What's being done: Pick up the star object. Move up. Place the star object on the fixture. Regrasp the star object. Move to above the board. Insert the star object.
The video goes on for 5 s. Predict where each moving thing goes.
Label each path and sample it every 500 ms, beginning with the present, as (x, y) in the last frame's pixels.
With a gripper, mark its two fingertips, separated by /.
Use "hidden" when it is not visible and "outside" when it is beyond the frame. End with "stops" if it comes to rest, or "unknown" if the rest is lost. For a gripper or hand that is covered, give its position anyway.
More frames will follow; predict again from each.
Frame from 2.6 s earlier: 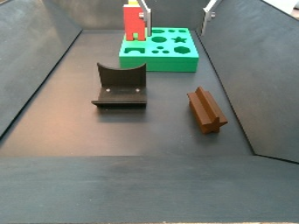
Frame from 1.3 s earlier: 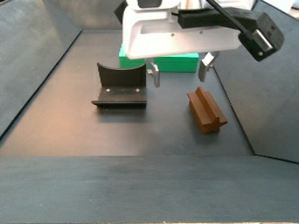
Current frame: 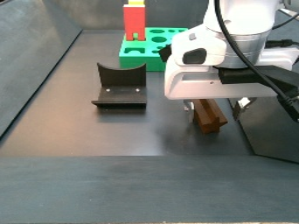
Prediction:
brown star-shaped peg: (207, 110) (208, 110) (212, 109) (217, 107) (223, 95) (229, 81) (240, 55) (224, 46) (195, 55) (170, 62) (148, 55)
gripper: (193, 119)/(231, 118) (201, 121)/(224, 120) (204, 121)/(221, 120) (208, 118)/(225, 118) (212, 106)/(230, 106) (216, 90)/(236, 90) (225, 65)/(247, 65) (215, 52)/(237, 53) (181, 64)/(200, 66) (159, 70)/(177, 72) (137, 61)/(154, 63)

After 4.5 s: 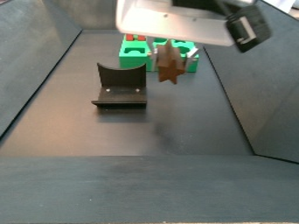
brown star-shaped peg: (170, 62) (148, 55) (123, 20) (121, 34) (119, 49) hidden hidden (120, 75) stops
gripper: (159, 70)/(177, 72) (137, 61)/(154, 63) (114, 31)/(133, 31) (108, 29)/(128, 29) (112, 53)/(130, 53) (114, 81)/(129, 80) (113, 89)/(128, 89) (101, 81)/(135, 82) (96, 59)/(134, 59) (95, 31)/(134, 30) (98, 7)/(137, 5)

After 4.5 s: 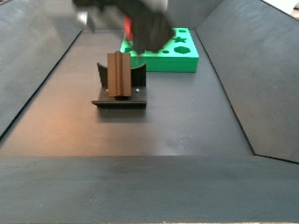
brown star-shaped peg: (120, 75) (120, 75) (120, 75) (120, 75) (120, 75) (120, 75) (120, 75) (120, 75) (120, 75) (120, 75) (117, 68)
gripper: (95, 31)/(134, 30) (98, 7)/(137, 5) (98, 9)/(137, 5) (98, 10)/(138, 6) (98, 8)/(140, 6) (98, 7)/(140, 4) (97, 6)/(140, 3) (102, 30)/(142, 27) (105, 55)/(142, 53) (107, 73)/(141, 71) (106, 77)/(140, 74)

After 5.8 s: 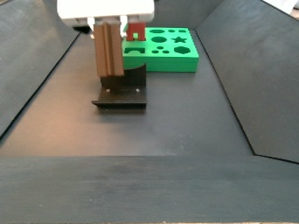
brown star-shaped peg: (109, 50) (100, 25) (93, 6) (91, 0) hidden hidden hidden hidden hidden hidden hidden
gripper: (103, 52)/(120, 51) (93, 23)/(111, 22) outside outside outside outside outside outside outside outside outside

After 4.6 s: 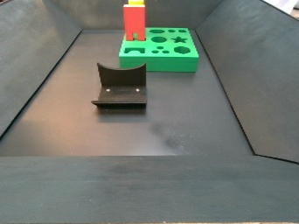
brown star-shaped peg: hidden hidden (172, 1) (176, 5) (180, 11) (182, 13) (183, 15) (183, 18) (180, 19) (180, 22) (184, 24)
gripper: outside outside outside outside/(185, 1) (177, 4)/(187, 8) (179, 7)/(189, 11) (181, 10)/(190, 14) (182, 13)/(191, 16) (178, 14)/(187, 17) (176, 17)/(185, 20) (182, 20)/(192, 23)

